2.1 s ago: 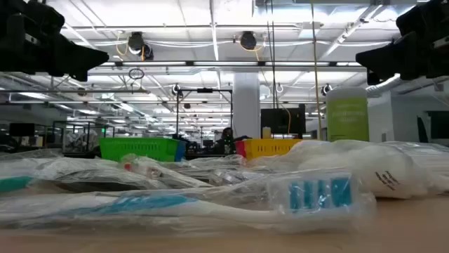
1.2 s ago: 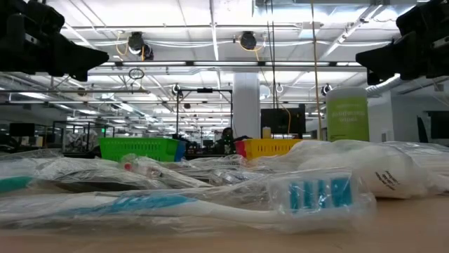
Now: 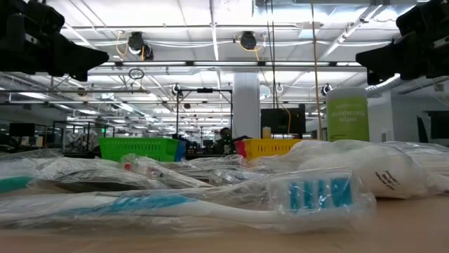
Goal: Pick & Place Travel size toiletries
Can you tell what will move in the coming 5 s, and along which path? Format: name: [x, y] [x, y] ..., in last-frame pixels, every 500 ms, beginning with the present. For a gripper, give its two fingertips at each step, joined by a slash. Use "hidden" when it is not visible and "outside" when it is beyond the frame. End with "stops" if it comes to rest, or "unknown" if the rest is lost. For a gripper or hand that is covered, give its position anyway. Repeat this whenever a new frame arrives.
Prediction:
white vanity pack in clear wrapper: [334, 156] [334, 156] [334, 156] [334, 156] [334, 156] [334, 156] [335, 157] [335, 157] [335, 156] [335, 155] [331, 145]
robot's right gripper: [357, 71]/[357, 71] [355, 57]/[355, 57] [354, 50]/[354, 50] [358, 1]/[348, 16] [316, 38]/[306, 55] [312, 112]/[302, 117] [332, 137]/[316, 140] [333, 140]/[323, 142] [331, 141]/[325, 142] [329, 141]/[326, 141] [322, 128]/[320, 129]

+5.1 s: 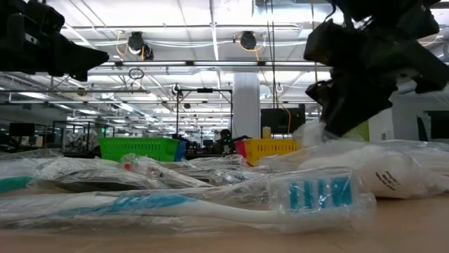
white vanity pack in clear wrapper: [330, 143] [324, 98] [319, 76] [306, 76] [290, 83] [278, 86] [272, 90] [273, 92] [271, 110] [267, 132] [263, 137]
robot's right gripper: [321, 121]/[318, 122] [309, 75]/[307, 77] [306, 54]/[304, 57] [289, 64]/[287, 66] [280, 67]/[279, 69] [275, 73]/[275, 75] [272, 81]/[273, 82] [275, 87]/[277, 87] [267, 104]/[269, 104] [269, 126]/[270, 126] [268, 125]/[270, 125]

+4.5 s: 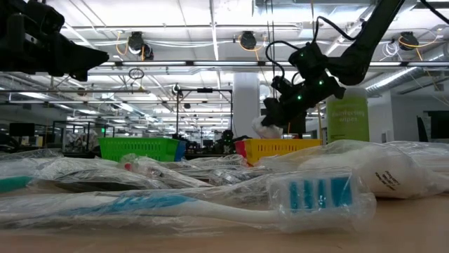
white vanity pack in clear wrapper: [267, 132] [263, 137] [259, 141] stops
robot's right gripper: [269, 126]/[270, 126] [268, 125]/[270, 125] [263, 124]/[268, 125] [262, 124]/[269, 124] [252, 83]/[258, 86] [250, 51]/[251, 57] [287, 22]/[277, 37] [320, 24]/[305, 41] [390, 64]/[369, 82] [411, 90]/[385, 107] [445, 135]/[407, 145]

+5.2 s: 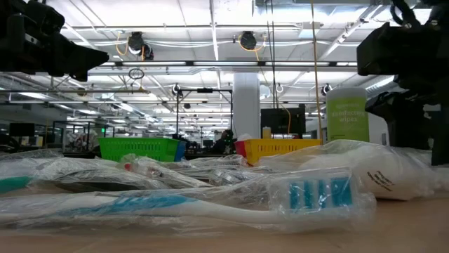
white vanity pack in clear wrapper: [411, 163] [407, 162] [406, 162] [405, 162] [405, 162] [405, 162] [403, 153] [391, 110] [379, 79] [351, 62] [330, 71]
robot's right gripper: [430, 144]/[397, 148] [382, 153]/[363, 147] [383, 154]/[364, 149] [384, 154]/[374, 152] [382, 151]/[380, 151] [382, 151]/[380, 151] [383, 141]/[381, 142] [366, 82]/[364, 83] [364, 73]/[361, 74] [325, 48]/[324, 50] [312, 53]/[311, 55]

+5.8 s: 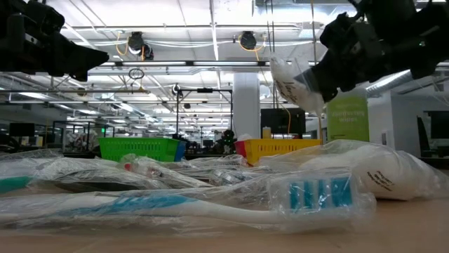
white vanity pack in clear wrapper: [296, 86] [291, 95] [285, 104] [278, 114] [270, 123] [269, 136] [269, 136] [274, 147] stops
robot's right gripper: [289, 81]/[289, 81] [285, 95]/[286, 96] [289, 101]/[289, 102] [280, 96]/[281, 96] [272, 120]/[273, 120] [274, 132]/[275, 132] [272, 132]/[277, 132] [272, 123]/[279, 124] [256, 80]/[257, 89] [278, 17]/[264, 38] outside/[306, 18]

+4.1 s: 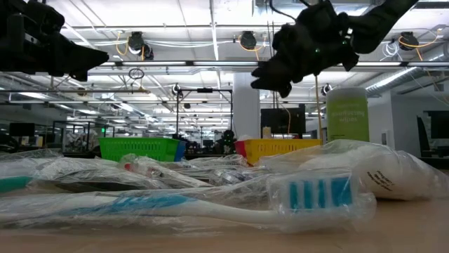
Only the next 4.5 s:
white vanity pack in clear wrapper: [362, 170] [362, 170] [366, 169] [373, 167] [380, 165] [360, 163] [344, 165] [324, 164] [316, 160] [328, 130]
robot's right gripper: [256, 72]/[254, 83] [287, 4]/[271, 28] outside/[304, 25] [329, 45]/[306, 71] [407, 137]/[373, 148] [373, 145]/[357, 142] [371, 168]/[357, 162] [332, 157]/[326, 154] [325, 151]/[323, 151] [326, 109]/[326, 109]

